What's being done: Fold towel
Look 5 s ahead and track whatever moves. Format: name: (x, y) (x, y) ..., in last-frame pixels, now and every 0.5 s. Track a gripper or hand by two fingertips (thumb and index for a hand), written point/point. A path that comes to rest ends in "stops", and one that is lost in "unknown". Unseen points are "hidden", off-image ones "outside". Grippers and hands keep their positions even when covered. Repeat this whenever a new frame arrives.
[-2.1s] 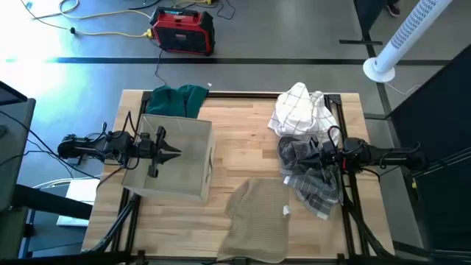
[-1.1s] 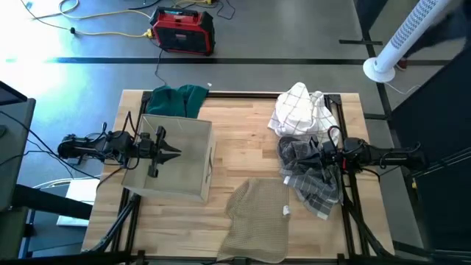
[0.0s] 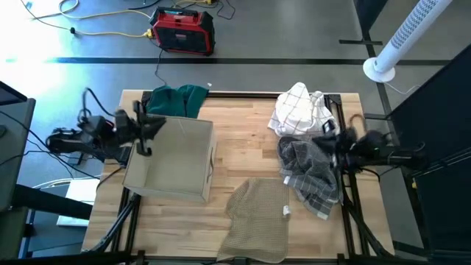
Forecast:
beige fabric storage box: (171, 159) (171, 159) (171, 159) (171, 159) (172, 159) (172, 158) (172, 158) (174, 159) (186, 157) (215, 142) (230, 125)
left gripper: (167, 118)/(166, 121) (171, 105)/(170, 108) (175, 93)/(174, 96) (177, 98)/(176, 101) (182, 102)/(175, 103) (191, 105)/(176, 105) (199, 116)/(179, 113) (197, 125)/(185, 120) (198, 122)/(191, 119) (212, 109)/(207, 107) (223, 98)/(218, 96)
right gripper: (311, 138)/(312, 141) (301, 117)/(302, 120) (291, 95)/(291, 98) (288, 98)/(289, 101) (289, 107)/(290, 110) (291, 115)/(292, 118) (292, 120)/(293, 123) (292, 121)/(293, 124) (292, 120)/(293, 123) stops

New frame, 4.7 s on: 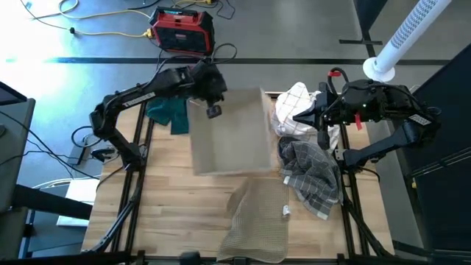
beige fabric storage box: (230, 132) (230, 121) (233, 104) (233, 106) (233, 107) (233, 108) (233, 109) (233, 109) (233, 108) (234, 107) (235, 102)
left gripper: (221, 101)/(216, 99) (224, 96)/(219, 94) (225, 82)/(220, 81) (228, 82)/(221, 81) (230, 82)/(222, 81) (223, 80)/(215, 80) (211, 77)/(203, 80) (197, 111)/(188, 111) (193, 157)/(187, 153) (199, 149)/(194, 146) (204, 128)/(202, 129)
right gripper: (292, 117)/(293, 120) (292, 116)/(293, 119) (293, 116)/(294, 119) (294, 115)/(294, 118) (294, 114)/(295, 117) (295, 114)/(295, 117) (295, 114)/(296, 117) (282, 127)/(283, 130) (264, 150)/(266, 153) (263, 136)/(266, 140) (263, 126)/(266, 130)
human hand: outside (183, 259)/(184, 250) (196, 238)/(191, 231) (197, 233)/(196, 224) (198, 229)/(200, 218) outside outside outside outside outside outside

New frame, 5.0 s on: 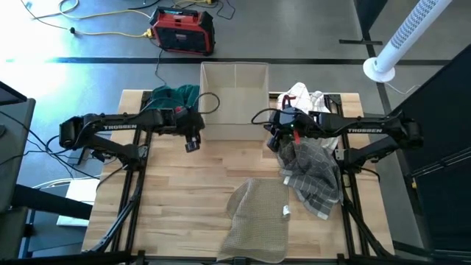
beige fabric storage box: (235, 102) (235, 100) (236, 97) (237, 95) stops
left gripper: (204, 128)/(202, 129) (204, 121)/(202, 123) (206, 120)/(204, 121) (208, 120)/(206, 121) (210, 119)/(208, 121) (203, 137)/(201, 140) (208, 173)/(205, 177) (223, 190)/(217, 201) (235, 191)/(229, 202) (230, 196)/(227, 199) (219, 193)/(216, 196)
right gripper: (263, 126)/(266, 130) (267, 121)/(269, 125) (269, 117)/(270, 121) (270, 114)/(272, 118) (272, 110)/(273, 114) (284, 137)/(286, 144) (292, 153)/(294, 171) (281, 162)/(288, 182) (285, 169)/(293, 187) (285, 173)/(293, 189) (282, 176)/(289, 188)

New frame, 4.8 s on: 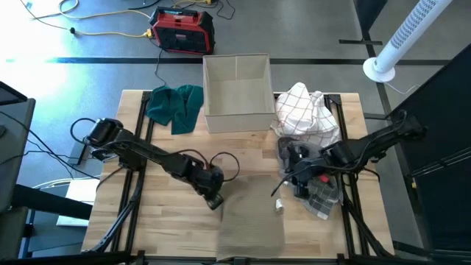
tan waffle-weave towel: (251, 217) (247, 215) (244, 213) (241, 210) (241, 204) (241, 198) (241, 193) (242, 192) (241, 194) (236, 196) (230, 197)
left gripper: (221, 195)/(218, 198) (216, 191)/(213, 193) (211, 186)/(208, 189) (207, 184)/(204, 186) (208, 190)/(205, 192) (208, 197)/(205, 199) (210, 204)/(207, 206) (213, 211)/(206, 214) (213, 212)/(204, 214) (202, 214)/(198, 216) (190, 214)/(186, 215)
right gripper: (283, 175)/(291, 189) (279, 177)/(285, 187) (275, 179)/(279, 185) (273, 182)/(275, 184) (275, 186)/(277, 188) (277, 190)/(279, 192) (277, 193)/(279, 196) (275, 194)/(278, 198) (275, 189)/(281, 196) (270, 181)/(277, 191) (265, 178)/(269, 186)

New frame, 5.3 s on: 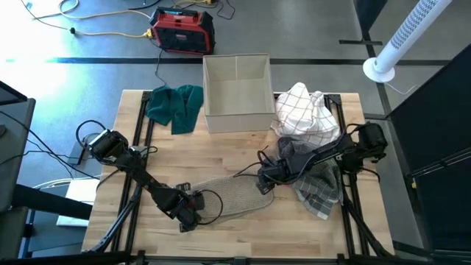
tan waffle-weave towel: (230, 197) (242, 187) (246, 182) (247, 178) (247, 178) (247, 178) (247, 178) (246, 178) (244, 177) (235, 182) (209, 195)
left gripper: (188, 213)/(185, 214) (205, 200)/(202, 202) (216, 191)/(214, 193) (226, 183)/(224, 185) (226, 182)/(224, 185) (230, 178)/(226, 184) (238, 168)/(233, 181) (233, 162)/(229, 174) (238, 169)/(235, 176) (235, 181)/(232, 185) (205, 200)/(202, 203)
right gripper: (264, 180)/(266, 183) (274, 168)/(276, 171) (259, 171)/(262, 174) (235, 180)/(238, 183) (231, 179)/(234, 182) (236, 172)/(238, 177) (253, 158)/(252, 166) (259, 167)/(257, 175) (270, 163)/(269, 173) (283, 156)/(281, 166) (287, 153)/(284, 162)

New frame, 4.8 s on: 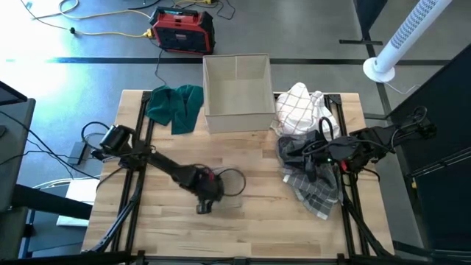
tan waffle-weave towel: (222, 189) (189, 204) (187, 206) (187, 207) (161, 202) stops
left gripper: (219, 191)/(216, 195) (184, 212)/(180, 214) (185, 211)/(175, 217) (187, 204)/(183, 208) (160, 202)/(156, 205) (169, 206)/(158, 211) (198, 188)/(187, 199) (213, 187)/(203, 193) (214, 192)/(205, 193) stops
right gripper: (286, 153)/(284, 163) (287, 152)/(285, 162) (286, 149)/(284, 159) (287, 148)/(284, 158) (287, 149)/(284, 158) (287, 149)/(284, 158) (288, 151)/(285, 160) (295, 154)/(295, 164) (307, 175)/(314, 188) (293, 180)/(303, 196) (284, 180)/(291, 192)

